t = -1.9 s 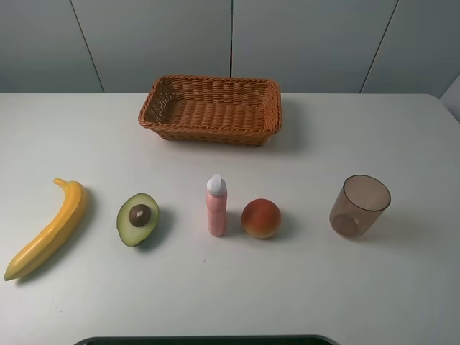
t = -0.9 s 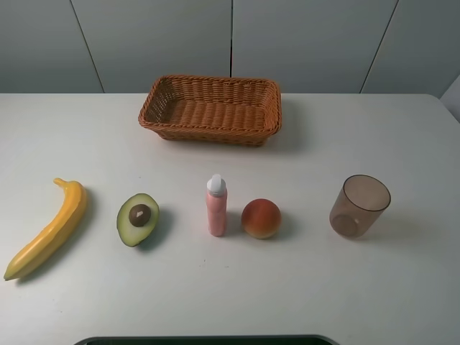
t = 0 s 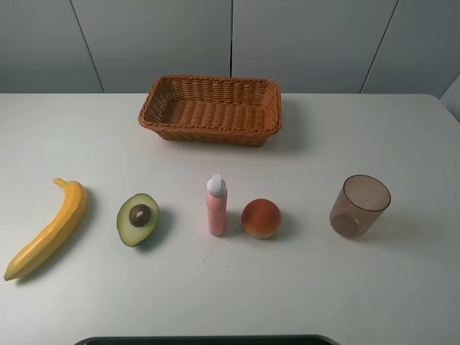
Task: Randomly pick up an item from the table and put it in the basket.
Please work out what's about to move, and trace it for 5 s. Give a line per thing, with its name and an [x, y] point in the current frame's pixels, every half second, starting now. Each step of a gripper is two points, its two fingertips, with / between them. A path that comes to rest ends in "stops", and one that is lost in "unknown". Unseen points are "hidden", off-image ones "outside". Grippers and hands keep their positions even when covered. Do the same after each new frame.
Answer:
black two-finger gripper: outside outside outside [209, 97]/[243, 86] [103, 178]/[169, 147] [94, 211]/[164, 199] [99, 223]/[167, 218] [104, 224]/[169, 221] [108, 226]/[170, 223] [109, 231]/[168, 228] [118, 233]/[163, 231]

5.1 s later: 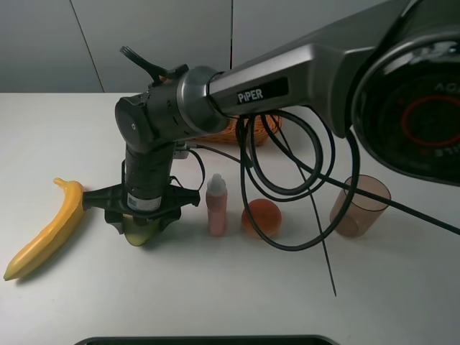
halved avocado with brown pit: [141, 219] [154, 134] [179, 114] [208, 111] [230, 109] [233, 112] stops
black two-finger gripper: [121, 234]/[161, 231] [130, 146]/[175, 145] [157, 124]/[198, 123] [190, 118]/[224, 116] [212, 113]/[245, 111] [208, 110]/[253, 107] [213, 98]/[260, 91] outside outside outside outside

